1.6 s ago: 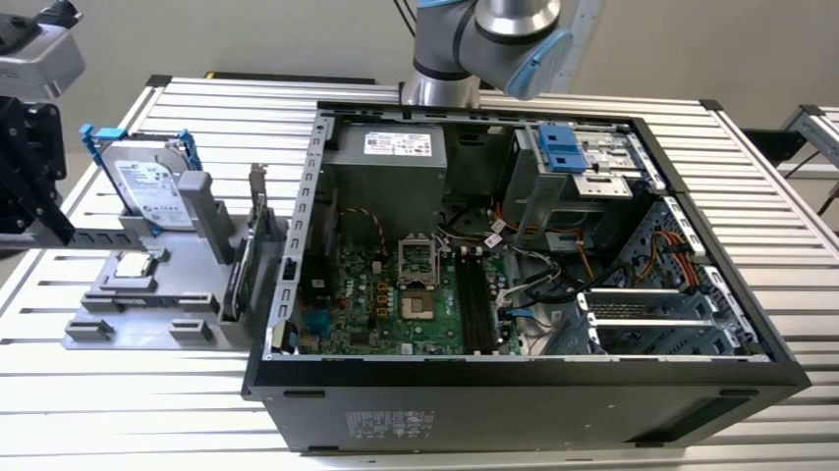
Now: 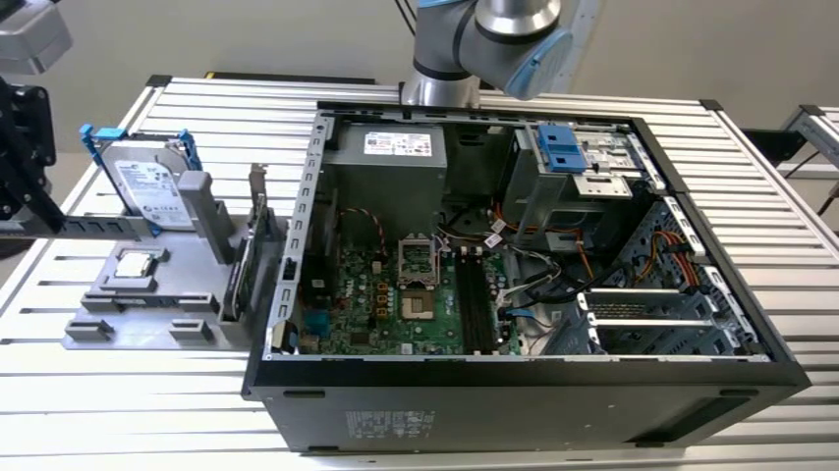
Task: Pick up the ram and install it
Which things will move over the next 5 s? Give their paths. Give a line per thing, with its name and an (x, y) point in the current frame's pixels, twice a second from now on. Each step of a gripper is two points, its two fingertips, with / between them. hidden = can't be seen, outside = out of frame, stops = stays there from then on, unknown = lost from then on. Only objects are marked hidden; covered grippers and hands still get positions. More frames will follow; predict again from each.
RAM stick: (51, 229) (48, 225) (45, 221) (42, 218) (40, 216) (38, 213) (36, 211) stops
gripper: (46, 228)/(46, 228) (43, 224)/(43, 224) (40, 220)/(40, 220) (37, 218)/(37, 218) (35, 215)/(35, 215) (33, 212)/(33, 212) (31, 211)/(31, 211) (30, 209)/(30, 209) (28, 207)/(28, 207) (27, 206)/(27, 206) (35, 206)/(35, 206)

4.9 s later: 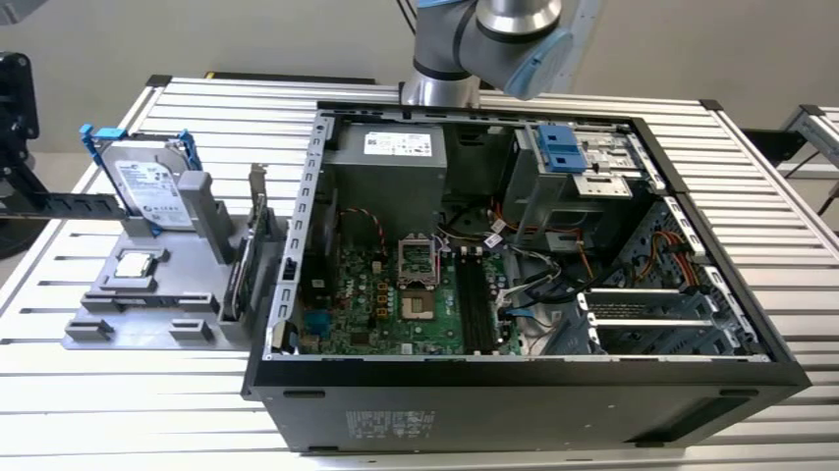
RAM stick: (34, 207) (44, 207) (54, 207) (64, 207) (72, 207) (79, 208) (87, 208) (93, 208) (100, 208) (106, 208) (113, 208)
gripper: (33, 206)/(33, 206) (44, 206)/(44, 206) (54, 207)/(54, 207) (64, 207)/(64, 207) (72, 207)/(72, 207) (79, 207)/(79, 207) (87, 208)/(87, 208) (95, 208)/(95, 208) (102, 208)/(102, 208) (110, 208)/(110, 208) (116, 209)/(116, 209)

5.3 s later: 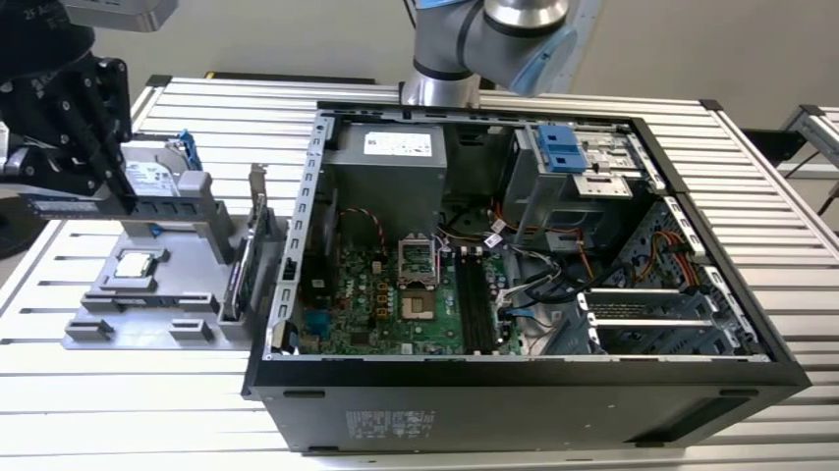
RAM stick: (117, 208) (123, 209) (130, 209) (136, 209) (142, 209) (148, 209) (154, 209) (160, 209) (166, 210) (171, 211) (177, 211)
gripper: (120, 209)/(120, 209) (127, 209)/(127, 209) (133, 209)/(133, 209) (139, 210)/(139, 210) (144, 210)/(144, 210) (150, 210)/(150, 210) (156, 210)/(156, 210) (162, 210)/(162, 210) (168, 211)/(168, 211) (174, 211)/(174, 211) (179, 211)/(179, 211)

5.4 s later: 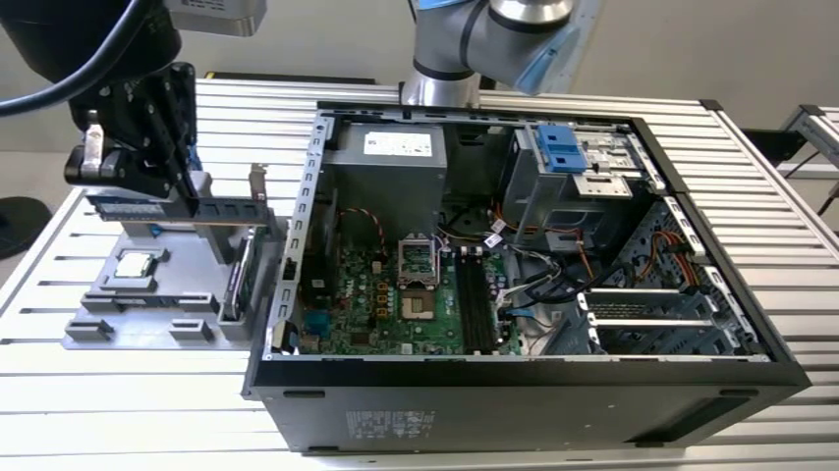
RAM stick: (181, 211) (187, 211) (192, 211) (198, 211) (204, 211) (209, 212) (215, 212) (221, 212) (226, 212) (232, 212) (237, 212)
gripper: (184, 211)/(184, 211) (190, 211)/(190, 211) (195, 211)/(195, 211) (201, 212)/(201, 212) (207, 212)/(207, 212) (213, 212)/(213, 212) (218, 212)/(218, 212) (224, 212)/(224, 212) (230, 213)/(230, 213) (236, 213)/(236, 213) (243, 213)/(243, 213)

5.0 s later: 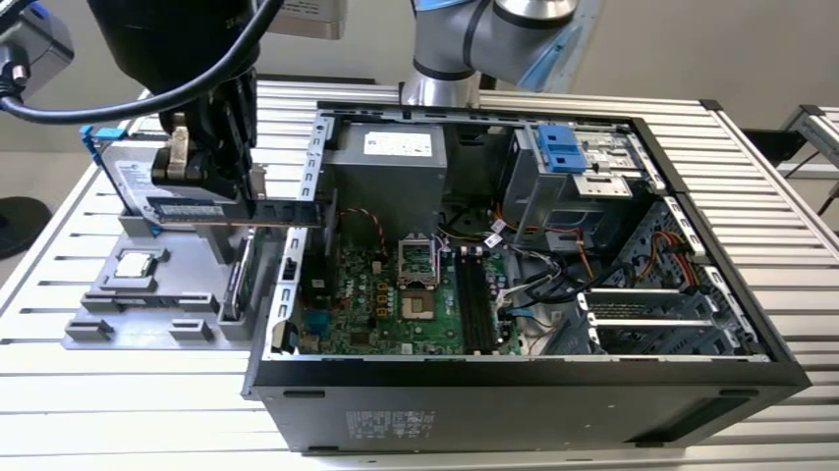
RAM stick: (237, 212) (243, 212) (250, 213) (256, 213) (263, 213) (270, 213) (277, 213) (282, 213) (288, 213) (295, 213) (302, 214)
gripper: (243, 213)/(243, 213) (250, 213)/(250, 213) (256, 213)/(256, 213) (263, 213)/(263, 213) (270, 213)/(270, 213) (276, 214)/(276, 214) (282, 214)/(282, 214) (288, 214)/(288, 214) (294, 214)/(294, 214) (300, 214)/(300, 214) (307, 214)/(307, 214)

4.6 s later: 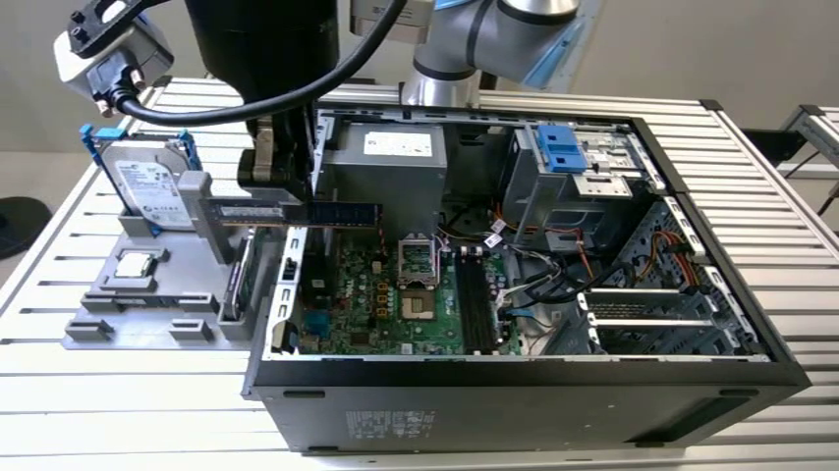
RAM stick: (296, 213) (303, 214) (309, 215) (316, 215) (322, 215) (329, 215) (336, 215) (342, 215) (349, 215) (355, 215) (363, 215)
gripper: (301, 214)/(301, 214) (308, 214)/(308, 214) (314, 215)/(314, 215) (321, 215)/(321, 215) (328, 215)/(328, 215) (334, 215)/(334, 215) (340, 215)/(340, 215) (347, 215)/(347, 215) (353, 215)/(353, 215) (359, 215)/(359, 215) (365, 215)/(365, 215)

